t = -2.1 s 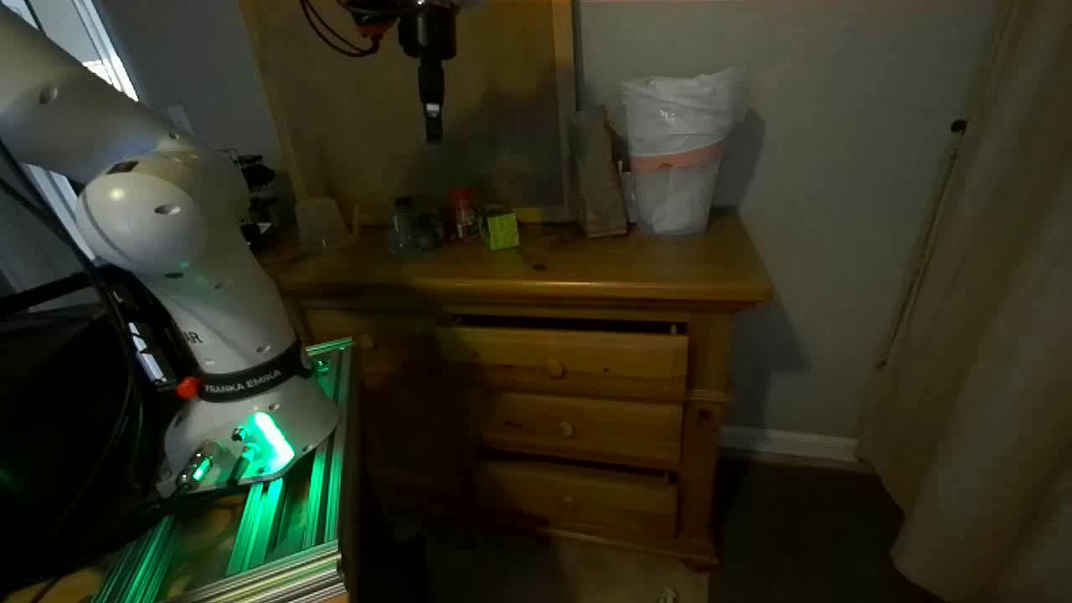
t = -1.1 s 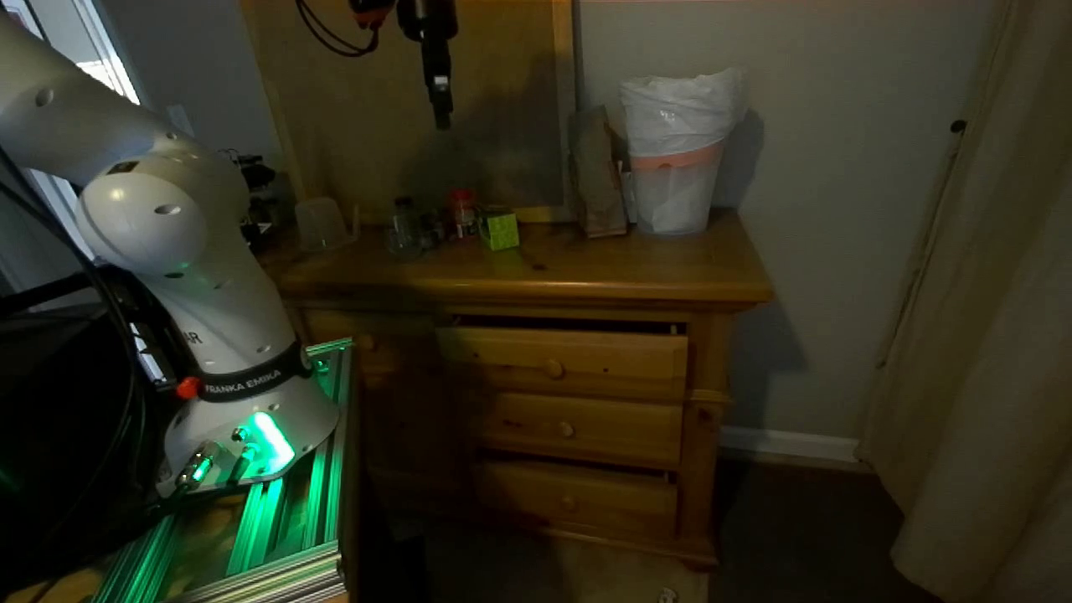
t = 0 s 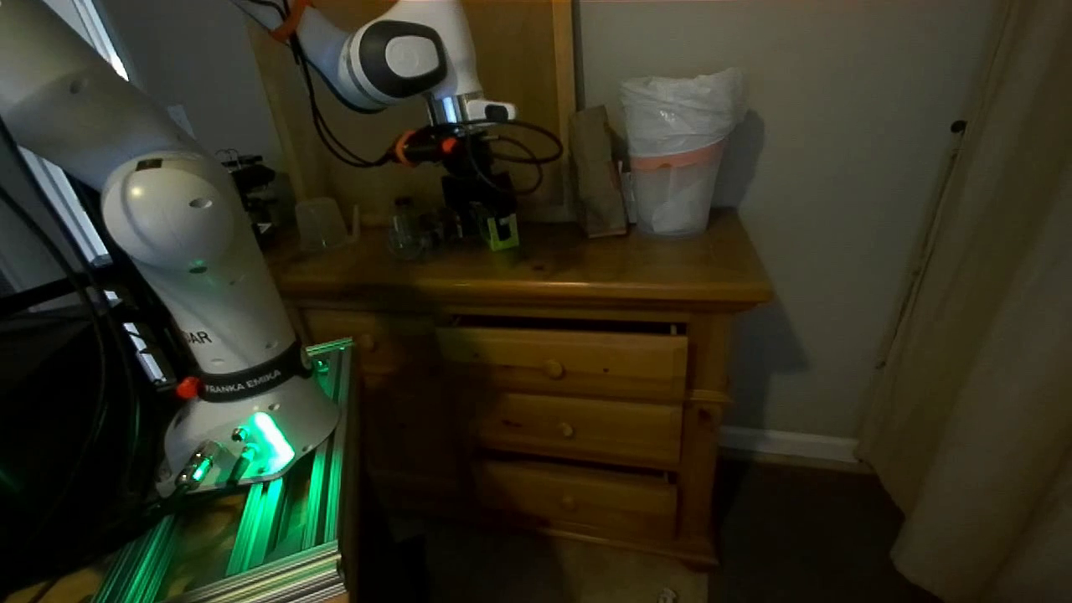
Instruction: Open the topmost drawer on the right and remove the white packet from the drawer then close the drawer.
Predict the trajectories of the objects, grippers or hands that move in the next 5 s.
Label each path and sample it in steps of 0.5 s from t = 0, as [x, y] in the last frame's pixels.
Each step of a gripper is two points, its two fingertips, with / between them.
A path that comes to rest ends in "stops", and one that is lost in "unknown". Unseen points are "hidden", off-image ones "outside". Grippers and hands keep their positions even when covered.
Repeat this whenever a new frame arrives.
gripper: [505, 237]/[473, 234] [524, 249]/[489, 243] [530, 280]/[491, 272] [526, 311]/[482, 301] [528, 324]/[484, 311] [537, 343]/[494, 327] [525, 369]/[487, 350] [523, 374]/[486, 354] [544, 358]/[503, 348] [554, 364]/[513, 358] [559, 366]/[521, 360]

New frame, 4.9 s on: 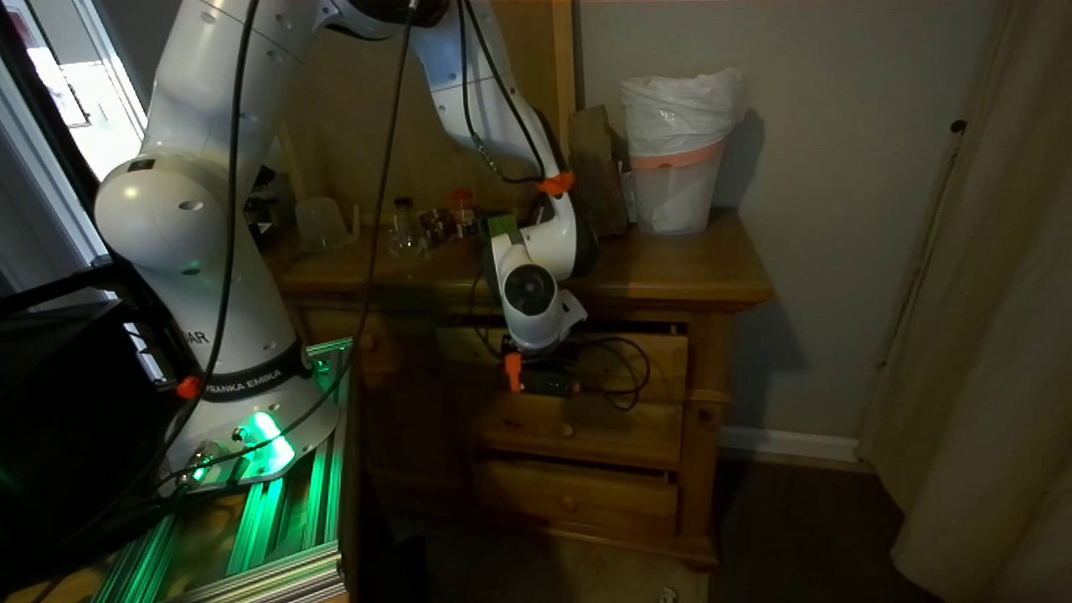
wooden drawer with round knob: [563, 360] [563, 360] [563, 360] [563, 360] [563, 361] [561, 368] [560, 374] [556, 386] [555, 396] stops
gripper: [560, 365]/[520, 360] [561, 367]/[532, 362] [560, 371]/[523, 364] [560, 371]/[539, 367] [561, 373]/[540, 369] [556, 390]/[534, 386] [556, 395]/[534, 391] [551, 411]/[528, 406] [548, 428]/[522, 422] [591, 433]/[537, 427] [554, 380]/[504, 378]

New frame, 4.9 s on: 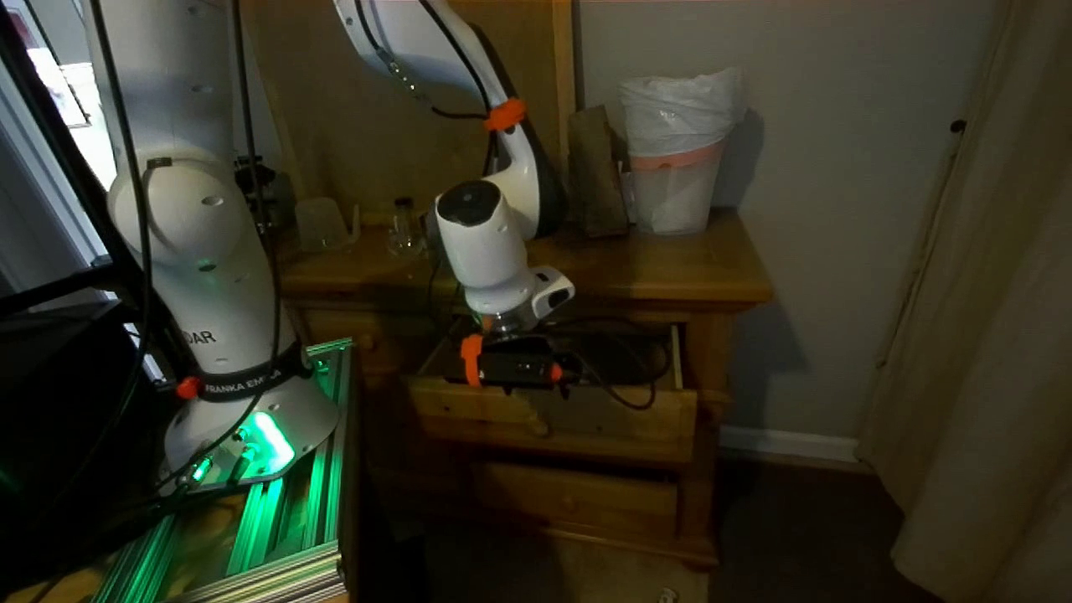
small white packet: hidden [523, 375] [523, 375] [523, 375] hidden hidden hidden hidden hidden [524, 370] [546, 338]
gripper: [566, 396]/[514, 393] [538, 350]/[491, 350] [526, 344]/[481, 342] [525, 368]/[482, 363] [523, 388]/[482, 382] [516, 396]/[489, 392] [521, 397]/[489, 393] [511, 398]/[500, 397] [511, 394]/[510, 394] [526, 368]/[526, 368] [548, 321]/[548, 321]

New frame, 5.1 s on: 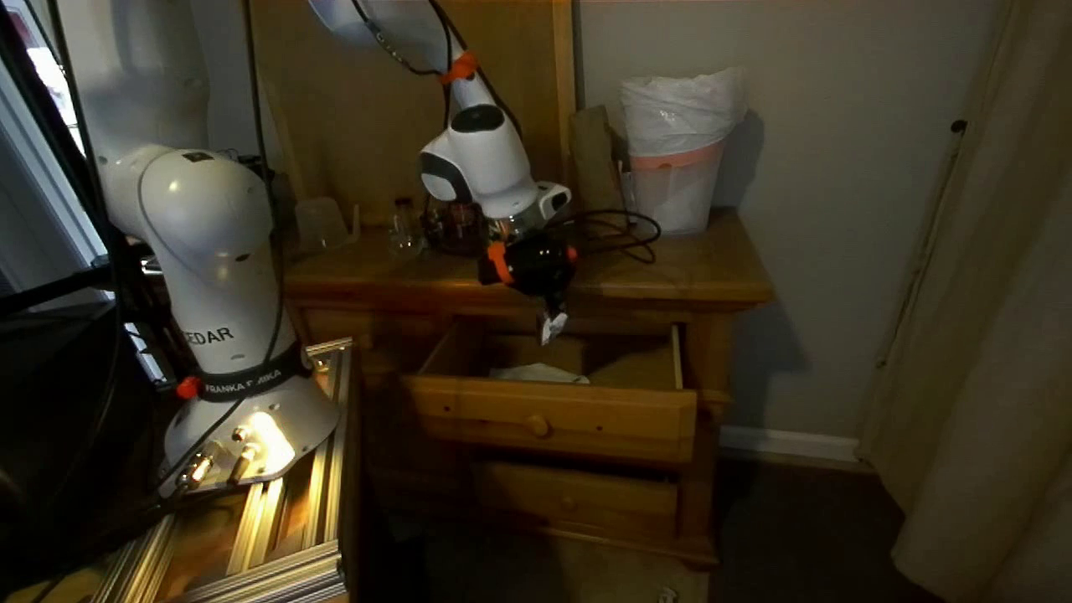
small white packet: [553, 327] [571, 279] [574, 249] [568, 236] [578, 257] [594, 266] [593, 266] hidden hidden hidden hidden
gripper: [555, 306]/[554, 306] [571, 259]/[571, 259] [573, 225]/[573, 225] [568, 213]/[568, 213] [576, 232]/[566, 232] [593, 239]/[560, 239] [605, 255]/[558, 259] [610, 288]/[561, 294] [606, 319]/[557, 321] [629, 359]/[576, 356] [627, 378]/[572, 373]

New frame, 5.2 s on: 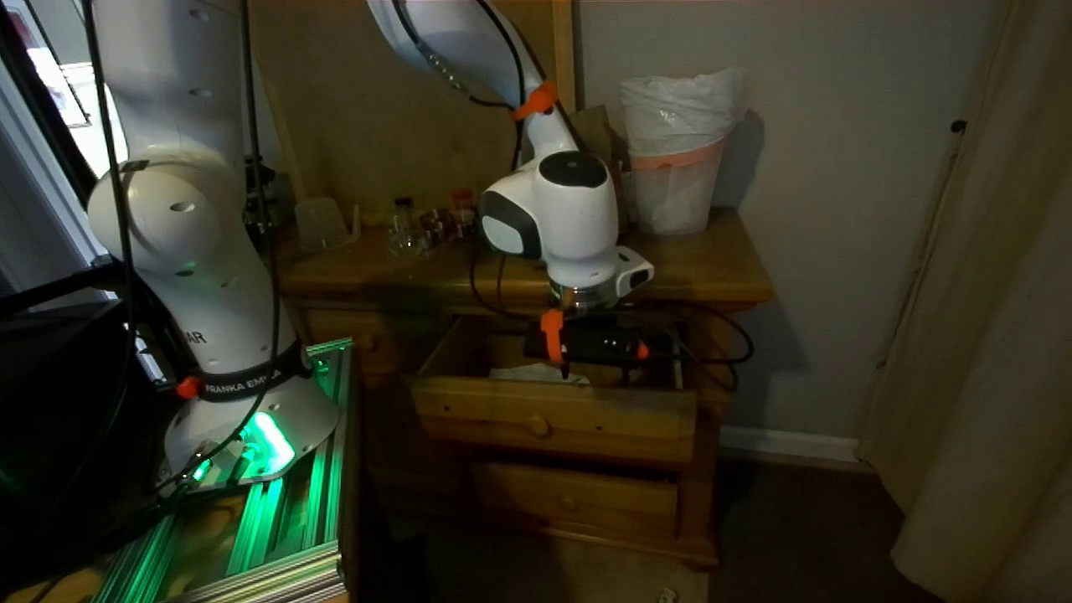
gripper: [624, 381]/[569, 375] [636, 373]/[581, 369] [636, 378]/[582, 375] [624, 390]/[567, 384] [620, 391]/[564, 383] [619, 391]/[564, 381] [615, 389]/[560, 378] [601, 374]/[550, 367] [612, 375]/[561, 375] [607, 408]/[562, 406] [582, 417]/[567, 416]

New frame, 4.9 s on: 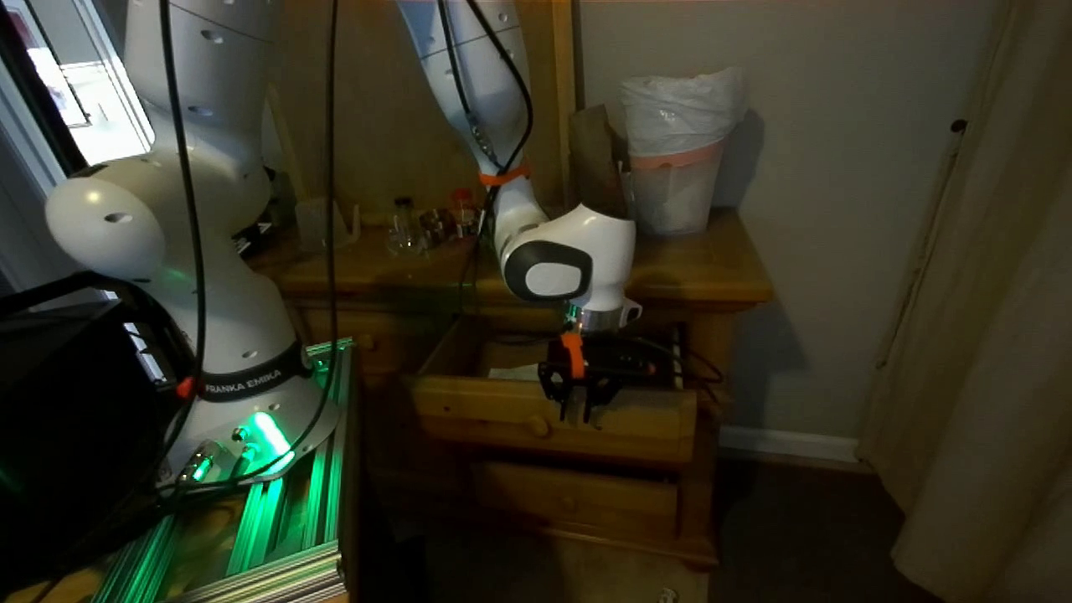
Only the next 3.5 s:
wooden drawer with round knob: [554, 397] [558, 382] [562, 367] [565, 356] stops
gripper: [586, 419]/[563, 417] [575, 403]/[575, 403] [567, 366]/[566, 366] [566, 352]/[565, 352] [599, 371]/[587, 368] [635, 342]/[595, 337] [627, 271]/[574, 266] [617, 253]/[564, 247]

